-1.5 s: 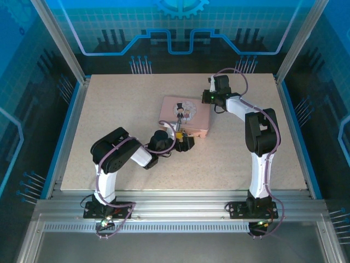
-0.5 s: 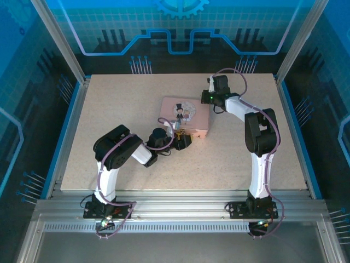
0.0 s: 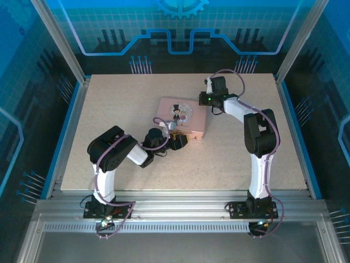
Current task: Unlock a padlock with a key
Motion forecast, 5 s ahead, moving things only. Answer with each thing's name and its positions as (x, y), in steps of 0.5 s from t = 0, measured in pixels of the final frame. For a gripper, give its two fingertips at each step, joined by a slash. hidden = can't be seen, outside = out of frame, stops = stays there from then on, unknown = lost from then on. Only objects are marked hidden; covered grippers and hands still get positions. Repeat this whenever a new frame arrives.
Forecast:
pink tin box: (181, 118) (181, 119) (181, 120) (181, 121) (183, 121) (185, 119) (187, 118) stops
small padlock: (178, 134) (179, 135) (180, 137) (181, 138) (184, 138) (188, 135) (189, 134) (190, 133) stops
small silver key: hidden hidden hidden (198, 99) (206, 93) (210, 106) (209, 117) (207, 126) (204, 133) (198, 136) (195, 133)
robot's left gripper: (182, 134)/(188, 135) (179, 135)/(183, 135) (179, 137)/(180, 137) (181, 136)/(183, 136) (183, 138)/(184, 138) (187, 135)/(188, 135) (189, 131)/(190, 131) (189, 130)/(190, 130) (190, 130)/(191, 129) (191, 128)/(192, 128) (191, 127)/(192, 127)
robot's right gripper: (202, 97)/(202, 97) (200, 98)/(201, 98) (200, 99)/(200, 99) (202, 98)/(202, 98) (210, 93)/(210, 93) (215, 106)/(215, 106) (213, 118)/(213, 118) (209, 126)/(210, 126) (208, 136)/(208, 136) (201, 137)/(201, 137) (199, 133)/(199, 133)

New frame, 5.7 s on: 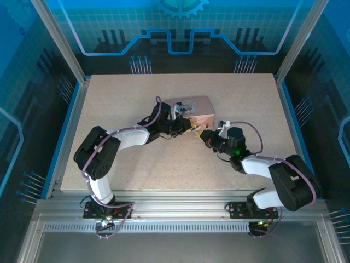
pink tin box: (189, 116) (189, 115) (188, 115) (188, 114) (187, 112) (186, 112) stops
small silver key: (195, 131) (196, 132) (196, 131) (195, 129) (194, 127) (193, 127) (193, 126) (193, 126) (197, 126) (201, 126) (202, 128)
robot's right gripper: (199, 132)/(199, 133) (200, 133)/(200, 133) (200, 131)/(200, 131) (200, 130)/(200, 130) (198, 128)/(199, 128) (197, 128)/(198, 128) (196, 128)/(197, 128) (195, 127)/(195, 128) (196, 128)/(196, 128) (203, 129)/(203, 129) (212, 126)/(212, 126)

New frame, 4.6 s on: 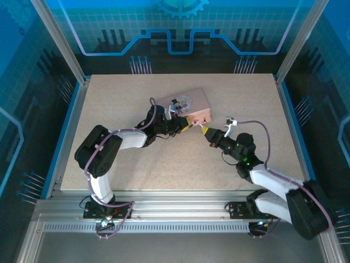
pink tin box: (184, 111) (185, 111) (185, 111) (182, 117) stops
small padlock: (190, 125) (190, 126) (190, 128) (183, 138) (181, 134) hidden hidden hidden hidden hidden hidden
small silver key: (201, 126) (202, 129) (203, 131) (205, 131) (195, 124) (175, 120) (167, 122) (166, 127) (166, 128) (165, 127) hidden
robot's left gripper: (190, 122)/(190, 121) (190, 122)/(190, 121) (189, 124)/(190, 123) (180, 136)/(185, 133) (167, 138)/(175, 133) (162, 123)/(169, 118) (164, 122)/(167, 119) (163, 120)/(164, 119) stops
robot's right gripper: (205, 127)/(206, 127) (211, 127)/(212, 127) (207, 131)/(207, 131) (209, 132)/(209, 132) (199, 125)/(200, 124) (176, 123)/(176, 122) (172, 125)/(173, 124) (171, 127)/(171, 127) (171, 128)/(171, 127) (169, 126)/(170, 126) (169, 129)/(173, 124)

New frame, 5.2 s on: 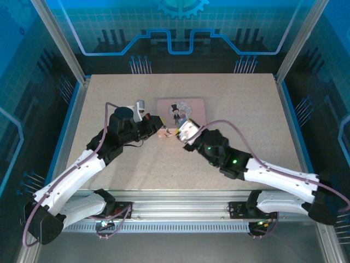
small silver key: hidden (190, 119) (183, 117) (180, 118) (184, 117) (188, 116) hidden hidden hidden hidden hidden
robot's left gripper: (162, 118)/(162, 118) (172, 115)/(172, 115) (178, 113)/(178, 113) (180, 111)/(180, 111) (180, 111)/(180, 111) (172, 114)/(179, 111) (163, 129)/(176, 125) (173, 138)/(188, 140) (177, 134)/(191, 137) (180, 131)/(192, 133) (185, 130)/(192, 132)
robot's right gripper: (179, 126)/(185, 120) (193, 117)/(197, 118) (188, 117)/(188, 120) (183, 118)/(183, 120) (183, 118)/(183, 118) (187, 117)/(187, 118) (202, 101)/(202, 102) (193, 88)/(194, 88) (192, 87)/(193, 87) (189, 92)/(190, 92) (188, 92)/(188, 92)

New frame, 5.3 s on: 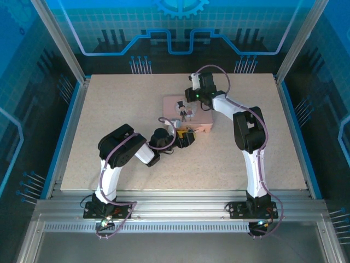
pink tin box: (188, 114) (185, 114) (182, 114) (179, 115) (180, 114) (180, 114) (180, 115) stops
small padlock: (189, 130) (184, 130) (179, 130) (174, 130) (176, 129) (177, 129) (176, 130) stops
robot's left gripper: (187, 130)/(195, 132) (194, 131)/(201, 132) (188, 130)/(197, 130) (175, 130)/(184, 129) (175, 128)/(181, 127) (180, 130)/(184, 129) (180, 130)/(184, 129) (178, 131)/(182, 130) (181, 130)/(186, 130) (176, 133)/(180, 132) (174, 133)/(176, 132)

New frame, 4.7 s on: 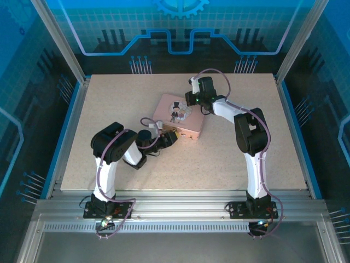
pink tin box: (178, 117) (180, 116) (181, 116) (193, 117) (189, 117) (186, 118) (184, 116) (183, 115) (184, 113) stops
small padlock: (174, 131) (175, 131) (176, 131) (188, 131) (183, 132) (179, 132) (179, 131) (181, 129) (182, 127) (182, 125) (182, 124)
small silver key: hidden hidden hidden (201, 106) hidden hidden hidden hidden hidden (188, 138) (188, 137)
robot's left gripper: (175, 133)/(178, 132) (175, 132)/(176, 132) (178, 133)/(179, 132) (189, 132)/(190, 131) (179, 131)/(179, 131) (178, 132)/(179, 132) (178, 132)/(179, 131) (182, 129)/(182, 129) (183, 127)/(183, 127) stops
robot's right gripper: (187, 95)/(188, 95) (187, 95)/(188, 95) (191, 93)/(192, 93) (205, 106)/(205, 106) (221, 117)/(221, 117) (221, 115)/(222, 115) (208, 103)/(209, 103) (214, 106)/(215, 106) (204, 129)/(204, 129) (191, 134)/(191, 135) (190, 133)/(190, 133)

